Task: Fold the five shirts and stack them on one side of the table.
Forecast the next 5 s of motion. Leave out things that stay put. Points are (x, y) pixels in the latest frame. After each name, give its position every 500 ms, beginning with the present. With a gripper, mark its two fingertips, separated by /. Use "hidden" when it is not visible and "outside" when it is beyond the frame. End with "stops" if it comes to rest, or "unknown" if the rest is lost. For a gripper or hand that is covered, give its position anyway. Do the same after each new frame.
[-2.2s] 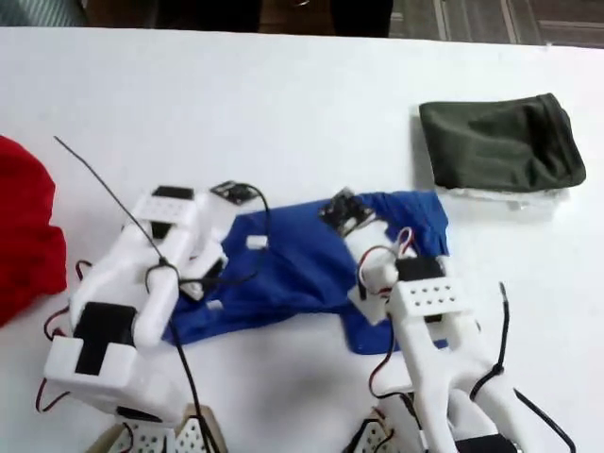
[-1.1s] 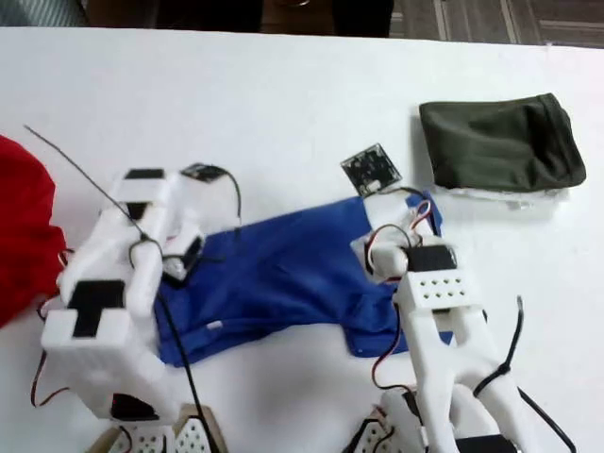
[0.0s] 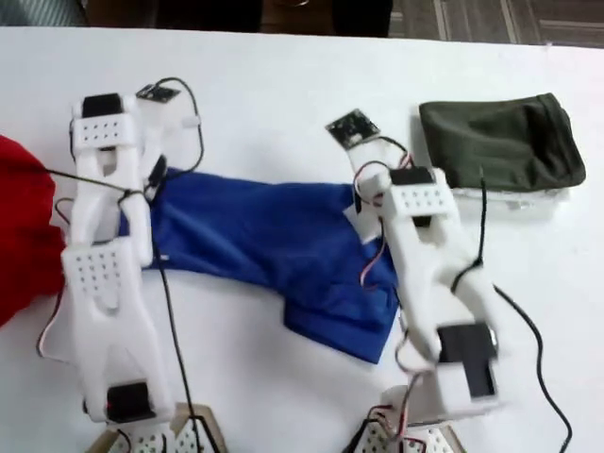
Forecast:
left gripper: (155, 195)/(145, 190) (152, 217)/(142, 211) (147, 214)/(138, 208) (168, 195)/(158, 190) (162, 188)/(152, 184) (148, 182)/(138, 178) (167, 219)/(144, 216) (168, 234)/(146, 231) (166, 236)/(146, 232) stops
right gripper: (369, 229)/(377, 224) (370, 261)/(379, 256) (385, 261)/(394, 257) (369, 212)/(377, 208) (393, 216)/(402, 212) (376, 259)/(385, 254) (356, 301)/(364, 294) (327, 317)/(334, 310) (317, 322)/(324, 315) (312, 326)/(319, 317) (309, 335)/(317, 322)

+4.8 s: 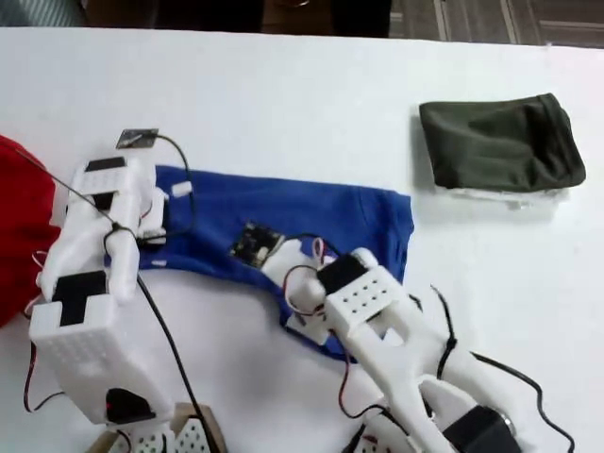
blue shirt: (282, 247) (282, 247) (282, 247) (281, 248) (280, 248) (272, 238) (263, 228) stops
right gripper: (310, 328)/(316, 319) (309, 344)/(319, 326) (313, 348)/(320, 338) (311, 338)/(317, 331) (308, 326)/(314, 319) (319, 278)/(327, 272) (327, 226)/(335, 221) (326, 203)/(334, 197) (304, 245)/(311, 239) (323, 216)/(330, 210) (312, 225)/(320, 219)

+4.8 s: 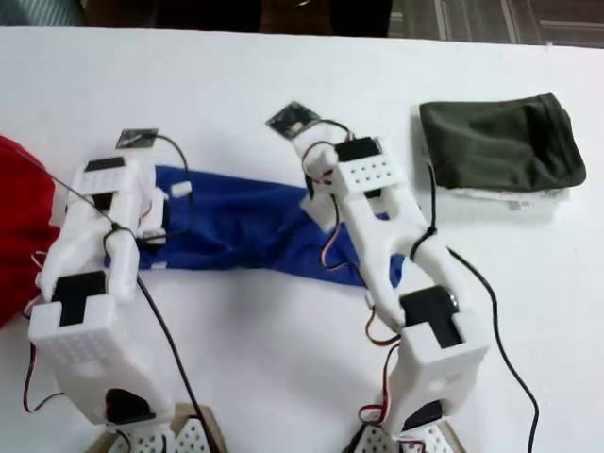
blue shirt: (262, 227) (262, 227) (262, 227) (262, 227) (263, 227) (265, 228) (265, 231) (242, 237) (271, 235) (296, 234) (302, 237)
left gripper: (163, 236)/(146, 233) (163, 236)/(146, 233) (149, 224)/(132, 222) (140, 215)/(118, 215) (150, 217)/(109, 222) (156, 220)/(121, 225) (150, 223)/(140, 223) (130, 231)/(121, 231) (236, 218)/(227, 215) (319, 207)/(310, 201) (311, 203)/(303, 196)
right gripper: (324, 220)/(331, 213) (295, 233)/(303, 226) (347, 241)/(355, 235) (402, 258)/(410, 254) (458, 303)/(467, 300) (462, 309)/(471, 306) (463, 314)/(472, 311) (468, 336)/(477, 334) (465, 338)/(474, 337) stops

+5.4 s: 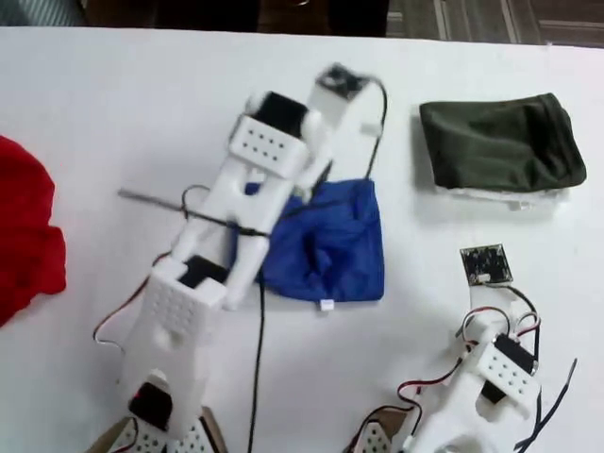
left gripper: (306, 199)/(297, 193) (319, 203)/(311, 197) (333, 208)/(325, 201) (273, 199)/(265, 193) (277, 190)/(268, 184) (302, 200)/(294, 194) (329, 215)/(321, 208) (311, 237)/(302, 231) (224, 268)/(214, 264) (137, 298)/(126, 298) (137, 299)/(126, 299)
right gripper: (462, 341)/(472, 340) (462, 341)/(472, 340) (462, 341)/(472, 340) (462, 341)/(472, 340) (462, 341)/(472, 340) (462, 341)/(472, 340) (462, 341)/(472, 340) (443, 321)/(455, 319) (396, 272)/(412, 268) (348, 224)/(369, 217) (347, 224)/(363, 218)

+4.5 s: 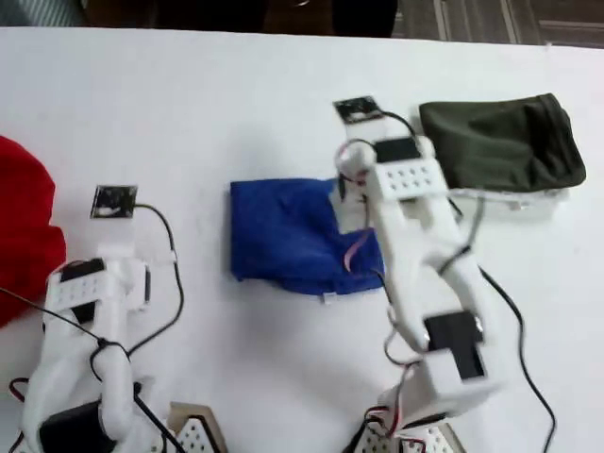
blue shirt: (305, 235) (304, 234) (304, 234) (307, 232) (356, 202) (452, 146) (501, 130) (508, 141) stops
right gripper: (348, 224)/(369, 217) (347, 224)/(363, 218) (345, 224)/(357, 219) (349, 220)/(357, 215) (392, 188)/(401, 183) (477, 142)/(486, 137) (531, 135)/(541, 129) (552, 142)/(567, 136) (499, 138)/(515, 133) (446, 148)/(465, 138) (447, 153)/(464, 142)

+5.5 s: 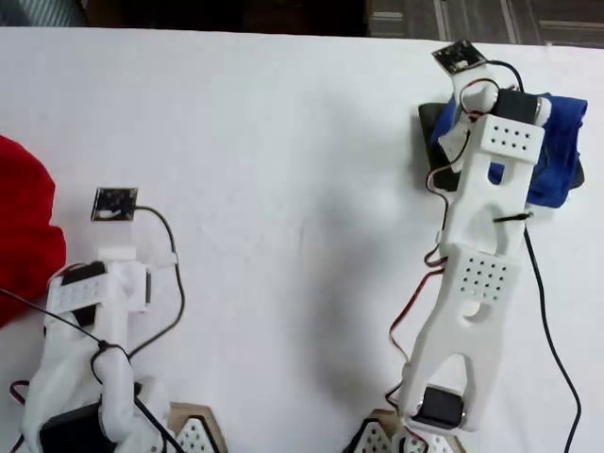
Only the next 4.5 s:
right gripper: (461, 155)/(475, 145) (482, 150)/(496, 142) (494, 150)/(509, 143) (478, 151)/(493, 144) (462, 152)/(478, 146) (452, 152)/(467, 146) (458, 149)/(473, 143) (461, 152)/(476, 146) (469, 152)/(483, 146) (474, 146)/(488, 140)

